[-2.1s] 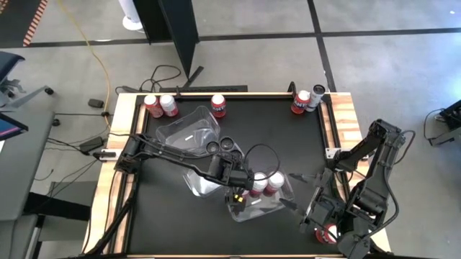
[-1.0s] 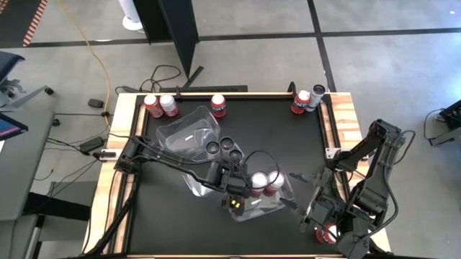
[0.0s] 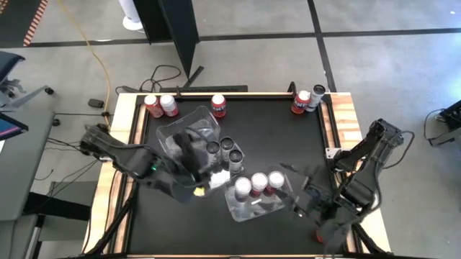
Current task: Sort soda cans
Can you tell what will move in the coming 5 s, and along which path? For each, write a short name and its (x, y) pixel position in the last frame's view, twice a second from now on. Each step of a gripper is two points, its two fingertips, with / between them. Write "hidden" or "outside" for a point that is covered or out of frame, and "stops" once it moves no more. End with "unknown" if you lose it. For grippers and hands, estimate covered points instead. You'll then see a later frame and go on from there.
left gripper: (210, 193)/(212, 164) (206, 167)/(213, 142) (215, 168)/(222, 142) (218, 184)/(228, 153) (221, 191)/(231, 156) (221, 193)/(232, 156) stops
right gripper: (274, 191)/(280, 164) (264, 185)/(266, 160) (297, 196)/(308, 176) (343, 229)/(346, 206) (338, 241)/(340, 218) (333, 245)/(335, 221) (328, 248)/(330, 222) (324, 248)/(327, 222) (322, 247)/(325, 222) (318, 244)/(320, 224) (313, 243)/(316, 225)

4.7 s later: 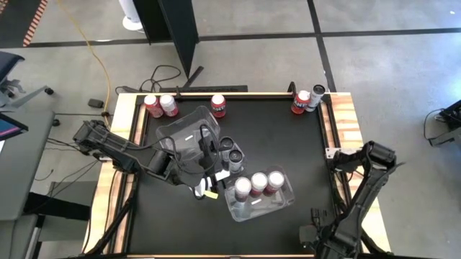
red Fanta can: hidden hidden hidden hidden (284, 186) (265, 157) (257, 144) (255, 142) (255, 141) (254, 141) (243, 135)
left gripper: (220, 196)/(232, 158) (220, 196)/(232, 158) (218, 193)/(229, 156) (216, 191)/(226, 154) (217, 185)/(228, 148) (224, 176)/(236, 139) (235, 168)/(246, 132) (244, 163)/(252, 130) (247, 159)/(253, 133) (250, 156)/(253, 135) (241, 149)/(242, 131)
right gripper: (316, 243)/(318, 225) (312, 242)/(314, 224) (304, 230)/(305, 212) (296, 217)/(296, 199) (283, 195)/(281, 178) (267, 166)/(263, 149) (259, 153)/(257, 136) (258, 150)/(256, 134) (258, 150)/(256, 133) (258, 150)/(256, 133) (260, 148)/(258, 130)

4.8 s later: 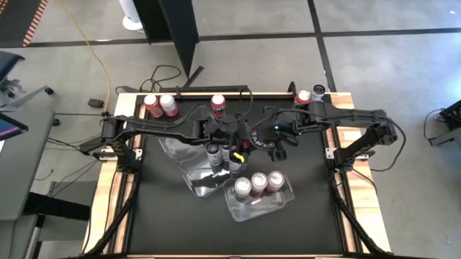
red Fanta can: (254, 141) (226, 126) (197, 111) (193, 110) (202, 114) stops
left gripper: (251, 154)/(254, 136) (226, 142)/(225, 123) (200, 130)/(197, 111) (200, 128)/(192, 110) (207, 129)/(200, 112) stops
right gripper: (258, 150)/(256, 133) (264, 145)/(261, 125) (269, 141)/(267, 117) (265, 142)/(263, 117) (251, 137)/(254, 112) (222, 127)/(224, 106) (207, 127)/(211, 108) (208, 127)/(210, 108) stops

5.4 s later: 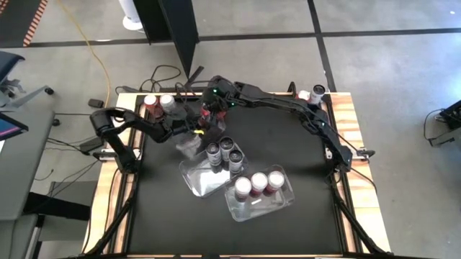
left gripper: (212, 127)/(205, 112) (212, 128)/(205, 113) (212, 129)/(204, 114) (211, 130)/(202, 113) (211, 131)/(199, 109) (210, 130)/(197, 105) (206, 128)/(195, 103) (201, 127)/(193, 102) stops
right gripper: (212, 125)/(209, 108) (211, 126)/(208, 109) (210, 129)/(206, 112) (210, 129)/(206, 111) (211, 129)/(207, 111) (213, 127)/(207, 109) (215, 123)/(208, 106) (233, 109)/(224, 93) (259, 103)/(249, 85) (283, 103)/(274, 87) (292, 106)/(285, 93)

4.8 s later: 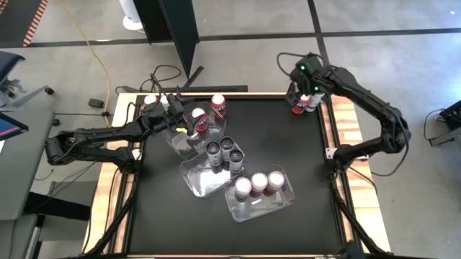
right gripper: (292, 107)/(285, 94) (293, 104)/(284, 93) (295, 105)/(282, 95) (295, 109)/(281, 100) (297, 109)/(287, 97) (298, 110)/(294, 95) (299, 110)/(297, 94) (298, 112)/(300, 95) (295, 114)/(304, 98) (295, 114)/(304, 99) (290, 115)/(299, 99)

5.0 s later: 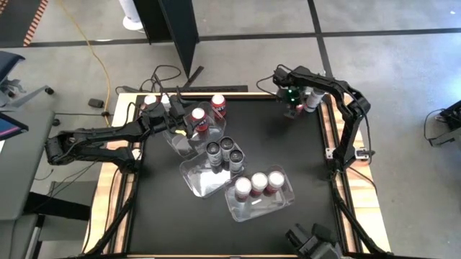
red Fanta can: (295, 103) (275, 103) (243, 99) (223, 114) (212, 117) (210, 118) (208, 118) (208, 117) (206, 116) (203, 117) (198, 120)
left gripper: (199, 131)/(197, 103) (199, 131)/(197, 103) (199, 132)/(198, 104) (199, 138)/(202, 108) (200, 139)/(204, 106) (203, 139)/(207, 108) (205, 137)/(208, 109) (204, 133)/(206, 111) (203, 131)/(204, 112) (200, 132)/(201, 114) (196, 135)/(196, 116)
right gripper: (290, 115)/(299, 99) (275, 115)/(275, 97) (248, 109)/(243, 92) (227, 122)/(223, 106) (217, 125)/(213, 109) (215, 127)/(211, 110) (214, 127)/(210, 110) (214, 126)/(210, 109) (212, 128)/(209, 107) (211, 129)/(207, 105) (210, 127)/(206, 103)

